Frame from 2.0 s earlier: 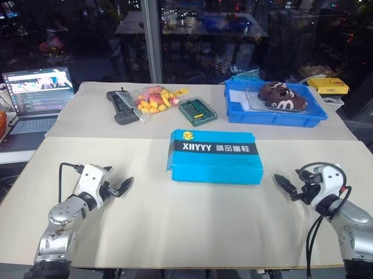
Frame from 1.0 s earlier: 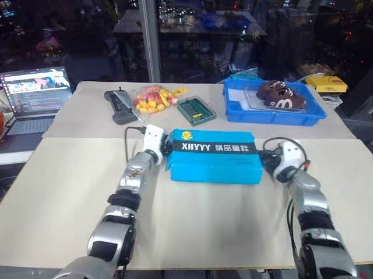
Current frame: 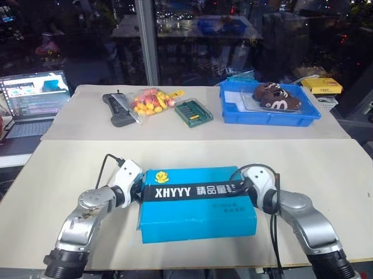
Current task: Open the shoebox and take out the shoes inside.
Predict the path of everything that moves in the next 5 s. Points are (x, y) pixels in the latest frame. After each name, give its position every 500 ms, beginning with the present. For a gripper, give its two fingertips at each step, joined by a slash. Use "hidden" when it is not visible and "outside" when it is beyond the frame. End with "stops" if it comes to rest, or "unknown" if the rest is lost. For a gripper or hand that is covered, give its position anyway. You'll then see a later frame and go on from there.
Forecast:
blue cardboard shoebox: (196, 205) (196, 210) (196, 210) (196, 210) (196, 208) (199, 198) (192, 184) (192, 189) stops
left gripper: (147, 172)/(150, 192) (138, 159)/(149, 172) (127, 138)/(138, 161) (141, 134)/(143, 165) (138, 139)/(136, 173) (123, 139)/(125, 170) (112, 139)/(117, 171) (110, 143)/(118, 176) (118, 147)/(125, 178) (118, 153)/(125, 183) (118, 156)/(126, 187)
right gripper: (237, 180)/(228, 187) (255, 173)/(244, 182) (278, 177)/(268, 192) (278, 229)/(278, 239) (254, 238)/(251, 243) (243, 199)/(242, 203) (212, 135)/(211, 138) (199, 130)/(199, 140) (192, 160)/(194, 187) (186, 170)/(187, 193) (181, 179)/(181, 201)

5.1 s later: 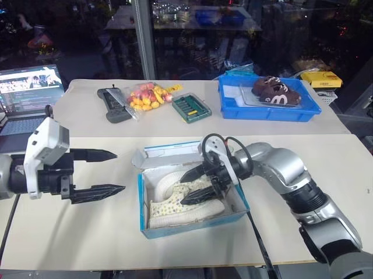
blue cardboard shoebox: (192, 189) (192, 189) (185, 192) (187, 193) (191, 191) (194, 189) (195, 176) (195, 173) (193, 174) (190, 175) (189, 175)
white floral child's shoe: (187, 210) (187, 210) (178, 195) (180, 182) (182, 186) (185, 189) (186, 153) (190, 120) (226, 103) (288, 120) (281, 142)
white floral child's shoe: (192, 187) (192, 187) (182, 183) hidden hidden hidden hidden hidden hidden hidden hidden
left gripper: (118, 156)/(126, 187) (117, 158)/(125, 188) (117, 156)/(125, 187) (119, 156)/(126, 187) (122, 157)/(129, 187) (125, 158)/(132, 188) (126, 157)/(133, 187) (127, 156)/(134, 186) stops
right gripper: (180, 181)/(180, 202) (182, 186)/(180, 200) (180, 177)/(176, 184) (184, 165)/(180, 170) (186, 170)/(183, 175) (189, 176)/(186, 181) (191, 140)/(189, 144) (197, 109)/(195, 113) (230, 93)/(229, 97) (288, 102)/(285, 108) (284, 102)/(276, 116)

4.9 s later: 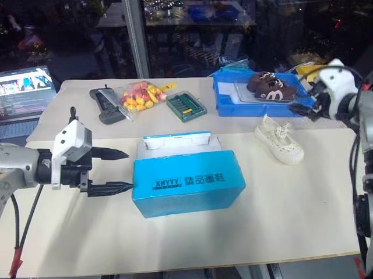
blue cardboard shoebox: (187, 176) (195, 174) (207, 185) (197, 217) (189, 210) (182, 203) stops
white floral child's shoe: (279, 141) (288, 144) (289, 152) (285, 153) (284, 148) (283, 144) stops
white floral child's shoe: hidden hidden hidden (204, 224) (197, 216) (191, 209) (192, 211) (192, 212) (192, 212) (192, 213) (193, 215)
left gripper: (129, 156)/(135, 185) (129, 156)/(135, 185) (132, 155)/(137, 183) (134, 155)/(138, 183) (135, 155)/(139, 183) (137, 156)/(140, 185) (137, 155)/(141, 183) (136, 157)/(140, 186) stops
right gripper: (299, 92)/(288, 108) (226, 145)/(224, 150) (239, 199)/(237, 203) (256, 231)/(255, 235) (261, 207)/(260, 211) (269, 169)/(268, 176) (222, 172)/(225, 195) (205, 174)/(211, 200) (200, 178)/(210, 205) (192, 187)/(199, 211) (191, 198)/(195, 213)

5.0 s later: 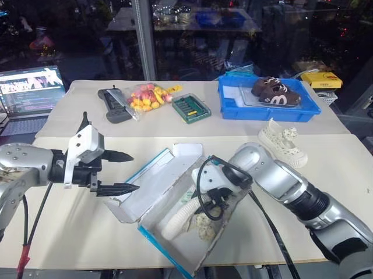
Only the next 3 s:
white floral child's shoe: (193, 215) (188, 196) (237, 88) (239, 153) (247, 155) stops
left gripper: (134, 159)/(140, 187) (136, 157)/(141, 185) (140, 157)/(145, 184) (142, 158)/(146, 186) (141, 160)/(145, 188) (114, 126)/(132, 147) (64, 172)/(93, 173)
right gripper: (191, 198)/(195, 213) (190, 171)/(190, 190) (248, 81)/(243, 87) (247, 142)/(241, 147) (270, 128)/(255, 138) (279, 119)/(265, 141) (312, 163)/(286, 167)

